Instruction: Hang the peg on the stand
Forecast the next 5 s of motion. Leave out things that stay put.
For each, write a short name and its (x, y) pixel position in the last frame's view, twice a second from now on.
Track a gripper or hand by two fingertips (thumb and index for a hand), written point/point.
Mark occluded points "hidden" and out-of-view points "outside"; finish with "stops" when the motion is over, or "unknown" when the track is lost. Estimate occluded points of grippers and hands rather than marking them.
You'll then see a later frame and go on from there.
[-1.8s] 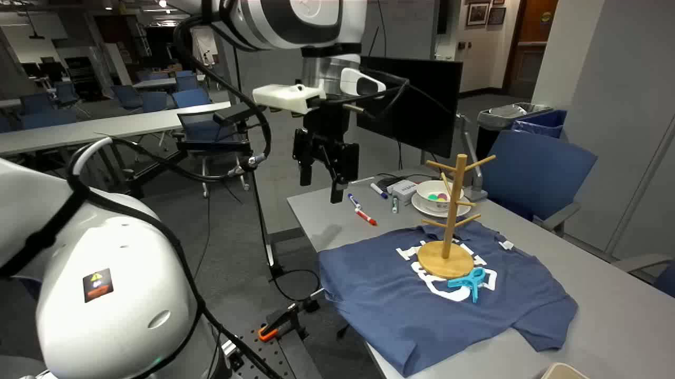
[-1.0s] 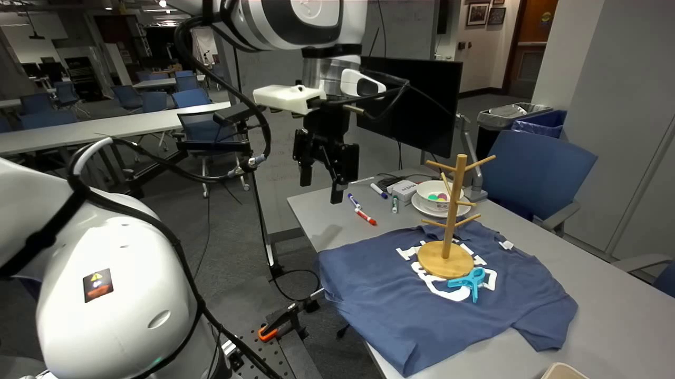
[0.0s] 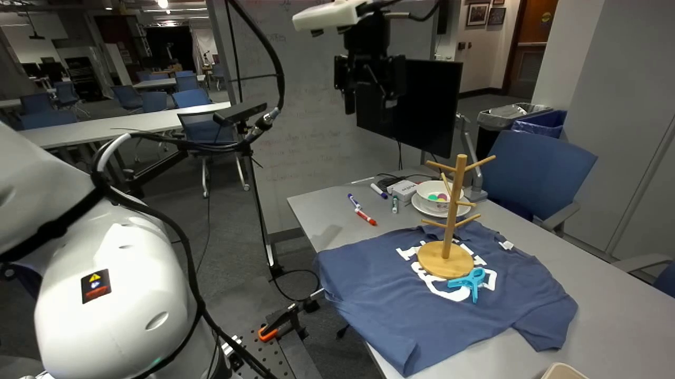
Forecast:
human hand: outside outside (21, 302)/(27, 339) (15, 324)/(22, 343) (12, 323)/(20, 343) (11, 335)/(19, 353) (17, 335)/(17, 365) (19, 320)/(17, 358) (18, 338)/(18, 360) outside outside
gripper: (388, 120)/(355, 113) (402, 117)/(369, 111) (415, 148)/(383, 137) (447, 211)/(415, 193) (448, 227)/(419, 208) (459, 239)/(430, 219) (470, 262)/(442, 238) (471, 264)/(444, 240) (466, 286)/(441, 261) (473, 286)/(448, 261) (478, 283)/(452, 258)

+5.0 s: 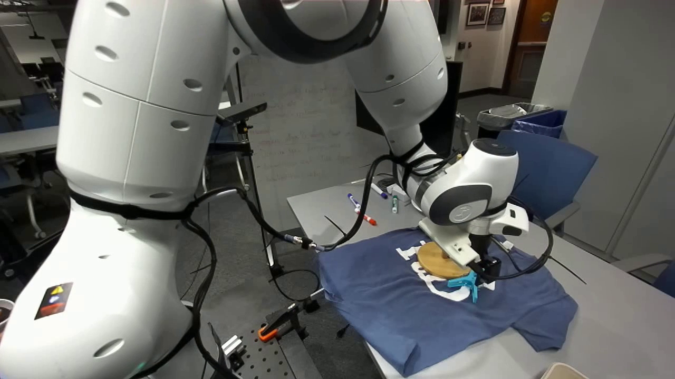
blue plastic peg: (469, 283) (469, 283) (469, 283) (469, 283) (469, 283) (469, 283) (474, 284) (479, 289) (484, 300) (504, 301) (502, 277)
gripper: (478, 283)/(452, 258) (481, 294)/(454, 269) (492, 296)/(461, 275) (495, 282)/(463, 266) (489, 285)/(457, 269) (490, 293)/(458, 278) (485, 293)/(465, 283) (489, 295)/(470, 285) (496, 308)/(475, 296) (519, 315)/(495, 300) (532, 286)/(506, 272)

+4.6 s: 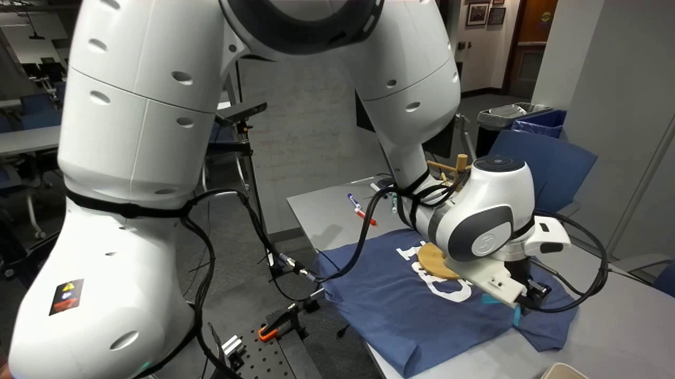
blue plastic peg: (508, 301) (500, 271) (492, 240) (488, 218) (488, 214) (488, 211) (488, 212) (488, 213) hidden hidden hidden
gripper: (524, 311)/(500, 296) (531, 279)/(505, 265) (497, 238)/(477, 224) (498, 231)/(478, 216) (493, 221)/(475, 206) (493, 223)/(474, 208) (493, 235)/(476, 217) (492, 225)/(479, 205) (474, 219)/(464, 198) (462, 224)/(453, 203) (466, 218)/(456, 197)

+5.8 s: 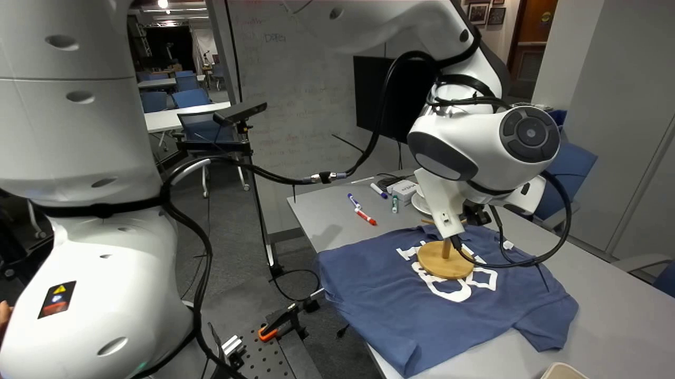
blue plastic peg: hidden hidden hidden hidden hidden (468, 215) (465, 215) (456, 217) stops
human hand: (4, 302)/(11, 312) (5, 302)/(11, 312) (5, 301)/(12, 312) (16, 297)/(14, 320) (20, 300)/(15, 323) (19, 295)/(15, 325) (6, 283)/(14, 326) outside outside outside outside
gripper: (462, 215)/(453, 195) (463, 218)/(454, 198) (459, 223)/(450, 203) (451, 221)/(442, 202) (447, 221)/(437, 201) (447, 230)/(432, 198) (450, 231)/(434, 200) (470, 223)/(447, 194) (479, 199)/(450, 174) (475, 176)/(440, 157) (476, 158)/(435, 148)

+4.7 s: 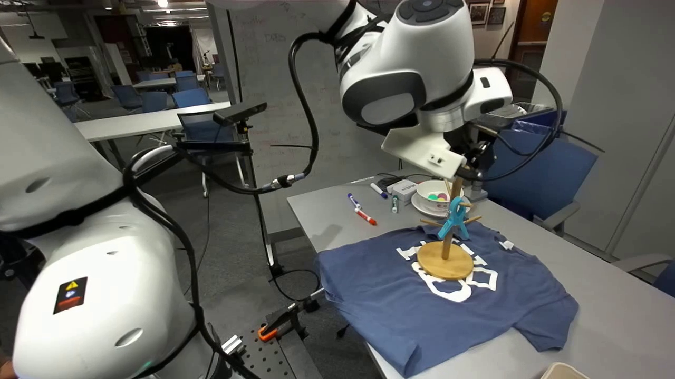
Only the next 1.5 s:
gripper: (474, 173)/(437, 158) (474, 153)/(433, 144) (467, 149)/(426, 141) (467, 149)/(426, 141)

